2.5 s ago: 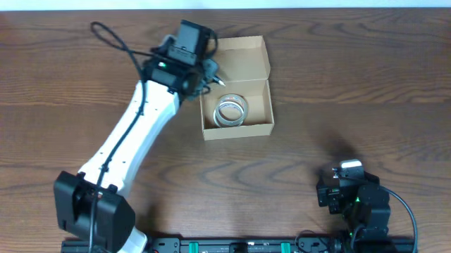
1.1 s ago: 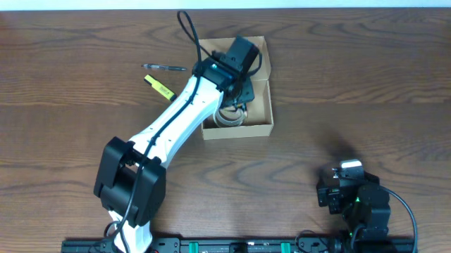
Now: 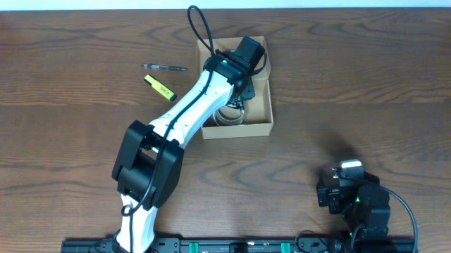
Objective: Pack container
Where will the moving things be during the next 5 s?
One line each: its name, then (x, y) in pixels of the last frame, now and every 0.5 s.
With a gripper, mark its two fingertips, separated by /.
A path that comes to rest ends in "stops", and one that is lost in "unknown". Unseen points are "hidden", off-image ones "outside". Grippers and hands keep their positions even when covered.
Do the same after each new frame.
correction tape dispenser: (240, 106) (247, 111) (247, 112) (247, 115) (249, 113) (255, 109) stops
robot's left gripper: (229, 95)/(242, 92) (235, 99)/(248, 96) (236, 101)/(250, 99) (236, 103)/(249, 101) (236, 103)/(250, 101) (233, 102)/(254, 99) (217, 89)/(243, 81) (141, 82)/(159, 57) (143, 101)/(151, 77) (155, 103)/(162, 83) (154, 102)/(162, 83)

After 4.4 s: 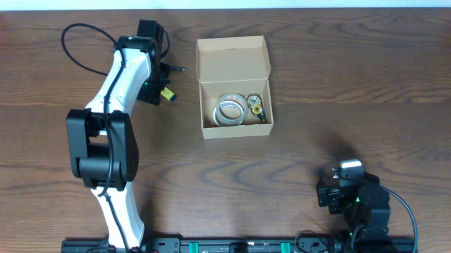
yellow highlighter: (160, 87) (160, 87) (160, 87) (159, 93) (160, 98) (168, 75) (217, 96) (226, 106) (227, 109) (224, 115) (209, 113)
robot's left gripper: (153, 101)/(160, 81) (155, 104)/(162, 85) (156, 99)/(165, 82) (158, 101)/(163, 93) (161, 103)/(164, 98) (173, 73)/(178, 69) (224, 90)/(231, 88) (231, 100)/(237, 98) (232, 103)/(238, 101) (229, 106)/(241, 102) (232, 101)/(244, 96)

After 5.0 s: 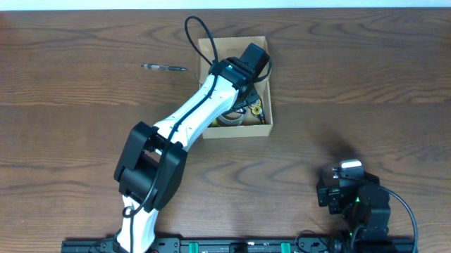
dark ballpoint pen: (164, 67) (164, 67) (164, 67) (164, 67) (164, 67) (164, 67) (164, 68) (164, 71) (166, 76) (170, 72) (198, 74)
robot's left gripper: (232, 101)/(244, 96) (180, 57)/(194, 38) (150, 69)/(155, 49) (156, 71)/(161, 53) (162, 83)/(167, 68) (165, 72)/(170, 57) (167, 72)/(171, 60) (167, 78)/(169, 70) (169, 79)/(169, 77) (163, 73)/(164, 72) (200, 69)/(201, 68)

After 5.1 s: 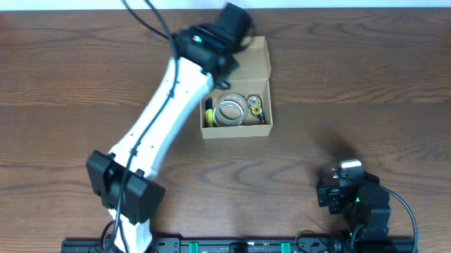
dark ballpoint pen: (210, 78) (237, 96) (239, 104) (240, 109) (241, 112) (241, 106) (242, 101) stops
robot's left gripper: (213, 74)/(215, 73) (239, 86)/(240, 85) (241, 99)/(242, 98) (242, 104)/(243, 102) (240, 105)/(245, 100) (231, 113)/(250, 93) (193, 103)/(227, 85) (137, 116)/(174, 93) (131, 119)/(170, 98) (138, 115)/(178, 96) (121, 90)/(155, 66)
robot's right gripper: (322, 177)/(359, 171) (322, 177)/(359, 171) (322, 177)/(359, 171) (322, 177)/(359, 171) (322, 177)/(359, 171) (322, 177)/(359, 171) (322, 177)/(359, 171) (322, 177)/(359, 171) (323, 175)/(360, 170) (307, 169)/(343, 156) (300, 118)/(332, 107)

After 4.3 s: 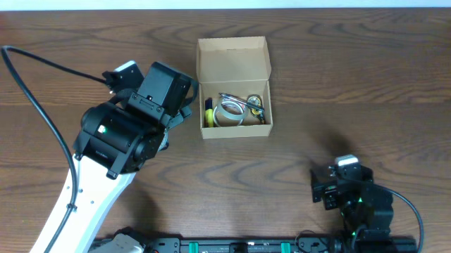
robot's left gripper: (135, 116)/(174, 96) (133, 104)/(171, 83) (119, 75)/(151, 50) (135, 66)/(165, 44) (138, 59)/(160, 38) (154, 57)/(155, 57) (172, 64)/(172, 63) (188, 66)/(188, 66) (200, 68)/(200, 68) (204, 63)/(204, 63) (204, 63)/(204, 63)
robot's right gripper: (310, 171)/(346, 162) (307, 144)/(341, 131) (293, 99)/(322, 92) (292, 84)/(322, 81) (295, 67)/(313, 66) (297, 72)/(297, 72) (286, 73)/(286, 73) (278, 70)/(278, 70) (266, 70)/(266, 70) (265, 60)/(265, 60) (264, 60)/(264, 60)

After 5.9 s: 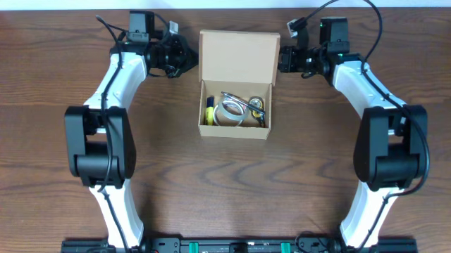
cardboard box with hinged lid: (237, 84) (237, 93) (236, 101) (235, 109) (237, 111) (239, 112) stops
robot's left gripper: (202, 58)/(203, 57) (200, 63)/(200, 62) (194, 79)/(194, 79) (178, 85)/(178, 85) (162, 88)/(163, 88) (159, 89)/(160, 89) (143, 90)/(168, 80) (118, 95)/(158, 86) (88, 161)/(134, 156) (112, 173)/(151, 171) (122, 164)/(157, 160)
robot's right gripper: (266, 57)/(266, 57) (269, 51)/(269, 51) (250, 78)/(250, 78) (233, 108)/(233, 108) (234, 117)/(234, 117) (237, 121)/(237, 121) (226, 112)/(243, 101) (221, 112)/(247, 89) (264, 137)/(288, 105) (283, 180)/(306, 147) (286, 179)/(312, 145)

